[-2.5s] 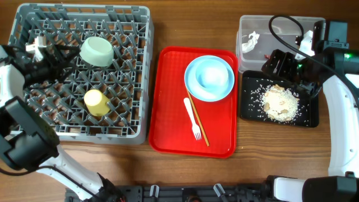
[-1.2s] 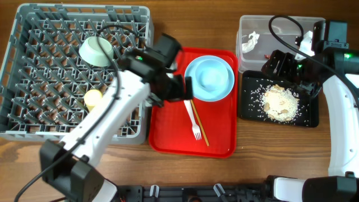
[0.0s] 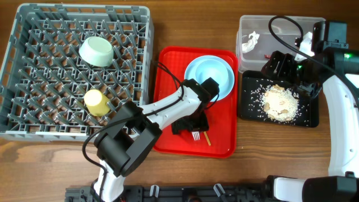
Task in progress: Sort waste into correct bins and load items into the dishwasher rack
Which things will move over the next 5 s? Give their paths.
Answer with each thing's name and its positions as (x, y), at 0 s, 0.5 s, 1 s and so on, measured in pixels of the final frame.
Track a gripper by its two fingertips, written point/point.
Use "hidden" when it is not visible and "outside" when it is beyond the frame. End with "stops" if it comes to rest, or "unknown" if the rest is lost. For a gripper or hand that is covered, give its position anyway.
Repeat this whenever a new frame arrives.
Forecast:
white plastic fork: (193, 119) (192, 119) (192, 119) (192, 119) (187, 116) (183, 113) hidden hidden (137, 69) (142, 68) (142, 68)
robot's left gripper: (179, 134)/(199, 132) (186, 132)/(197, 131) (188, 131)/(196, 131) (190, 131)/(194, 130) (190, 131)/(193, 130) (174, 116)/(177, 115) (149, 88)/(153, 88) (133, 74)/(137, 74) (130, 77)/(145, 78) (146, 76)/(162, 76) (181, 106)/(197, 104)

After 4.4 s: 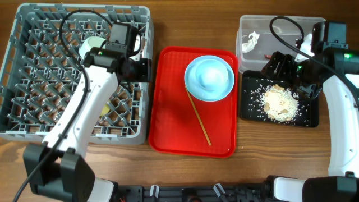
wooden chopstick: (197, 116) (197, 116) (196, 117) (196, 117) (190, 118) (186, 113) (161, 88) (140, 71) (134, 79) stops
robot's left gripper: (136, 73)/(153, 74) (177, 100)/(194, 98) (191, 119)/(205, 118) (189, 121)/(200, 121) (188, 124)/(194, 123) (189, 121)/(189, 121) (170, 90)/(170, 90) (132, 69)/(132, 69) (125, 70)/(142, 71) (172, 55)/(190, 61) (208, 75)/(224, 86)

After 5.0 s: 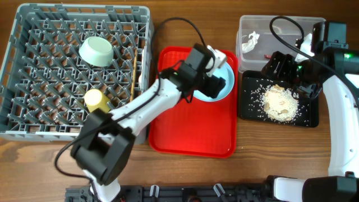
light blue bowl: (211, 74) (210, 74) (208, 74) (206, 74) (204, 74) (199, 71) (153, 42) (127, 37) (125, 30) (124, 32) (116, 35)
robot's left gripper: (208, 75)/(224, 86) (204, 84)/(216, 93) (204, 84)/(214, 92) (207, 86)/(214, 93) (208, 91)/(208, 91) (207, 79)/(207, 79) (162, 43)/(162, 43) (130, 35)/(130, 35) (123, 28)/(123, 27) (122, 30)/(122, 30) (103, 33)/(106, 28)

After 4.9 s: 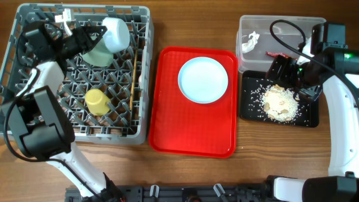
light blue plate: (203, 80) (203, 80) (203, 80) (203, 80) (203, 80) (196, 83) (181, 80) (173, 58) (163, 38) (147, 39) (142, 49)
robot's left gripper: (106, 32)/(107, 29) (93, 31)/(96, 24) (108, 32)/(118, 21) (159, 53)/(183, 51) (196, 74)/(221, 84) (204, 97)/(220, 108) (206, 101)/(206, 101) (214, 80)/(214, 80) (176, 35)/(176, 35) (152, 32)/(152, 32) (146, 40)/(146, 40)
robot's right gripper: (267, 75)/(294, 89) (267, 75)/(294, 89) (267, 75)/(294, 89) (278, 78)/(306, 94) (290, 77)/(316, 97) stops

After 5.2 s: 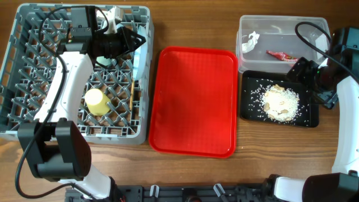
robot's left gripper: (141, 42)/(145, 40) (117, 40)/(140, 33) (92, 79)/(121, 70) (89, 88)/(119, 80) (83, 110)/(118, 110) (86, 126)/(120, 126) (88, 133)/(121, 133) stops
robot's right gripper: (290, 78)/(316, 98) (276, 68)/(303, 82) (236, 55)/(263, 59) (245, 75)/(274, 80) (261, 102)/(293, 105) (261, 105)/(293, 108) (264, 95)/(298, 95) (256, 100)/(290, 93) (253, 102)/(285, 97) (252, 104)/(283, 101) (252, 104)/(283, 101)

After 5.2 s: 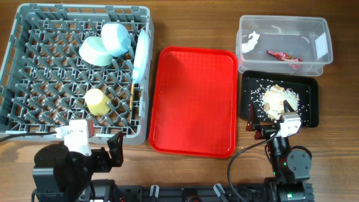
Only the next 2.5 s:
robot's left gripper: (88, 134)/(121, 133) (88, 126)/(120, 125) (92, 106)/(122, 107) stops

